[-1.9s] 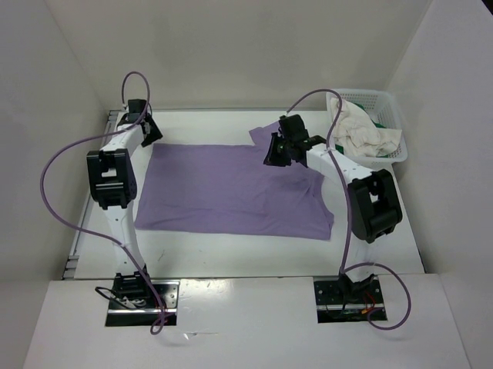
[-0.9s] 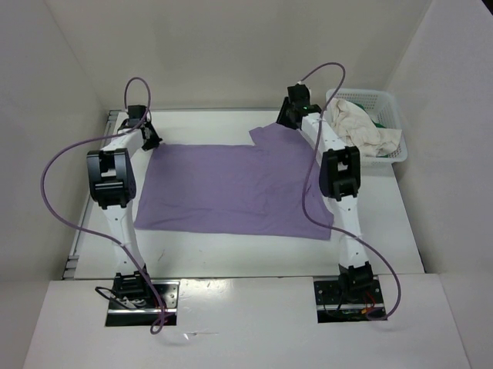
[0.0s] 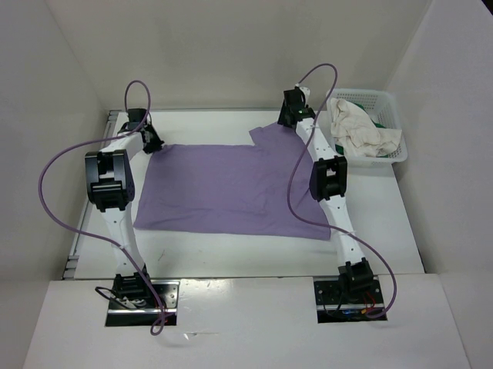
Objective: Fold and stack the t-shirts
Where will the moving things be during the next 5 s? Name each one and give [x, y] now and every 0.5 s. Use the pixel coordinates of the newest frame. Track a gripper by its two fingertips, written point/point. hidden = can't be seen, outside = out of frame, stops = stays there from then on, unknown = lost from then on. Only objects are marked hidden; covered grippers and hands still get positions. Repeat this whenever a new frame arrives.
purple t-shirt: [236, 187] [236, 187] [236, 187] [236, 187] [236, 186] [236, 186] [236, 187] [235, 190] [234, 197] [234, 202] [234, 202]
robot's left gripper: [160, 147]/[160, 147] [162, 148]/[162, 148] [162, 145]/[162, 145] [162, 145]/[162, 145] [164, 146]/[164, 146] [160, 140]/[160, 140] [158, 142]/[158, 142] [154, 148]/[154, 148] [150, 156]/[150, 156] [142, 167]/[142, 167] [141, 175]/[142, 174]
robot's right gripper: [284, 122]/[294, 125] [292, 122]/[292, 122] [285, 116]/[294, 119] [282, 121]/[290, 124] [282, 124]/[282, 124] [282, 122]/[282, 122] [288, 133]/[288, 133] [294, 154]/[294, 154] [307, 165]/[307, 165] [315, 187]/[315, 187] [316, 196]/[316, 196]

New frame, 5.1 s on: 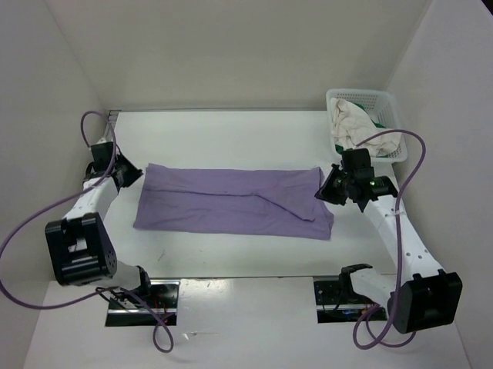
robot's left gripper: [140, 174]/[141, 173] [163, 175]/[165, 174] [153, 183]/[158, 179] [150, 187]/[154, 182] [148, 189]/[152, 185] [148, 186]/[148, 186] [144, 179]/[144, 179] [141, 187]/[142, 185] [151, 182]/[153, 181] [175, 184]/[177, 183] [177, 185]/[178, 184]
robot's right gripper: [317, 195]/[317, 195] [291, 186]/[293, 187] [278, 182]/[284, 183] [273, 181]/[280, 182] [272, 183]/[273, 183] [269, 186]/[269, 186] [260, 206]/[261, 206] [268, 183]/[273, 183] [272, 183]/[278, 184] [272, 187]/[272, 187] [270, 196]/[270, 196]

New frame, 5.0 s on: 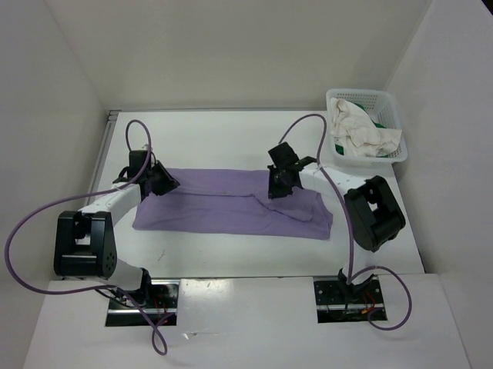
purple t-shirt: [233, 202] [233, 202] [233, 202] [228, 195] [221, 184] [214, 174] [211, 170] [211, 170] [212, 175] [224, 189] [236, 194]
robot's left gripper: [177, 185]/[178, 184] [176, 178]/[178, 177] [178, 186]/[180, 184] [162, 188]/[164, 186] [181, 173]/[183, 172] [185, 176]/[185, 176] [174, 172]/[174, 172] [170, 175]/[170, 175] [171, 174]/[171, 174] [195, 160]/[201, 158] [214, 151]/[224, 149]
robot's right gripper: [270, 196]/[270, 196] [260, 206]/[266, 206] [273, 215]/[273, 215] [275, 195]/[275, 195] [248, 159]/[248, 159] [239, 123]/[241, 123] [207, 185]/[207, 185] [183, 216]/[191, 218] [178, 212]/[178, 212] [234, 236]/[234, 236] [260, 230]/[264, 231]

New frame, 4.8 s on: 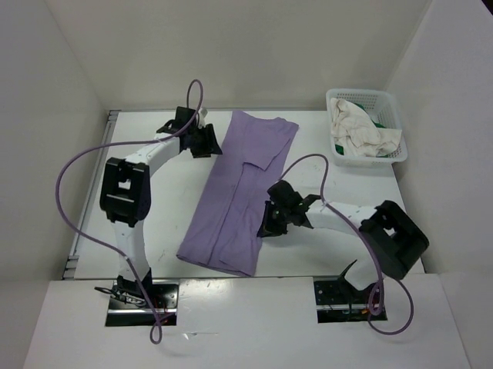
purple t-shirt: [236, 194] [235, 194] [233, 194] [220, 189] [220, 189] [220, 189] [220, 189] [220, 189] [225, 187] [229, 185] [232, 184]
robot's left gripper: [211, 155]/[221, 153] [221, 146]/[226, 145] [219, 144]/[219, 144] [181, 153]/[197, 144] [179, 195]/[179, 195] [186, 213]/[186, 213] [187, 205]/[189, 203] [184, 210]/[193, 203] [182, 215]/[194, 205] [189, 227]/[198, 221] [184, 249]/[193, 241]
robot's right gripper: [258, 235]/[259, 235] [263, 224]/[267, 226] [265, 222]/[270, 224] [264, 223]/[269, 224] [258, 237]/[258, 237] [252, 207]/[253, 207] [258, 156]/[262, 158] [248, 144]/[251, 145] [256, 145]/[256, 145] [279, 142]/[283, 144] [262, 225]/[268, 227]

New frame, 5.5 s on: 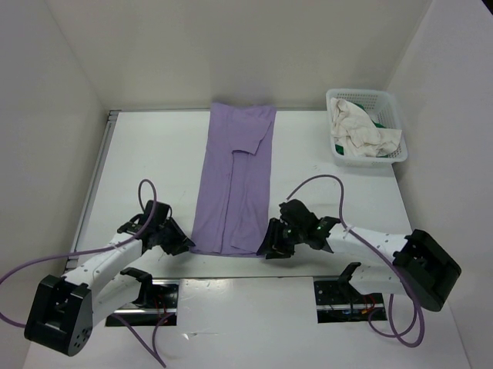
purple t-shirt: [236, 182] [236, 183] [238, 180] [240, 170] [241, 162] [242, 160] [242, 162] [241, 166] [240, 169] stops
robot's left gripper: [190, 248]/[193, 245] [194, 249]/[194, 249] [199, 254]/[199, 254] [202, 188]/[202, 188] [211, 154]/[211, 154] [207, 160]/[211, 156] [220, 173]/[224, 170] [215, 199]/[219, 196] [199, 209]/[209, 202] [199, 223]/[208, 216] [203, 221]/[208, 218]
robot's right gripper: [258, 253]/[265, 256] [262, 255]/[263, 256] [261, 266]/[261, 266] [263, 194]/[263, 194] [275, 171]/[275, 171] [271, 163]/[271, 163] [267, 156]/[267, 156] [260, 199]/[260, 199] [268, 208]/[269, 208] [273, 213]/[282, 217] [273, 215]/[275, 217]

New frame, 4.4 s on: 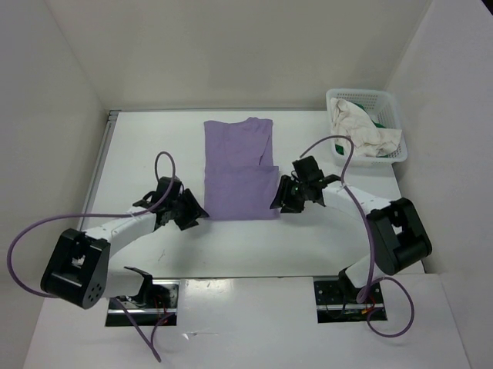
purple t-shirt: [240, 170] [240, 170] [241, 172] [247, 184] [249, 175] [250, 161] [250, 161] [251, 160] [247, 157] [204, 136] [132, 140]
robot's left gripper: [198, 222]/[208, 215] [202, 222]/[208, 218] [206, 218]/[206, 218] [201, 223]/[201, 223] [216, 167]/[216, 167] [211, 141]/[211, 141] [207, 133]/[215, 125] [206, 173]/[218, 163] [227, 161]/[227, 161] [177, 122]/[177, 122] [118, 157]/[127, 138]
robot's right gripper: [271, 207]/[280, 210] [273, 214]/[279, 217] [274, 216]/[274, 216] [275, 229]/[275, 229] [284, 168]/[284, 168] [275, 130]/[275, 131] [276, 132]/[276, 132] [271, 164]/[271, 164] [281, 149]/[286, 151] [289, 180]/[294, 183] [286, 183]/[292, 186]

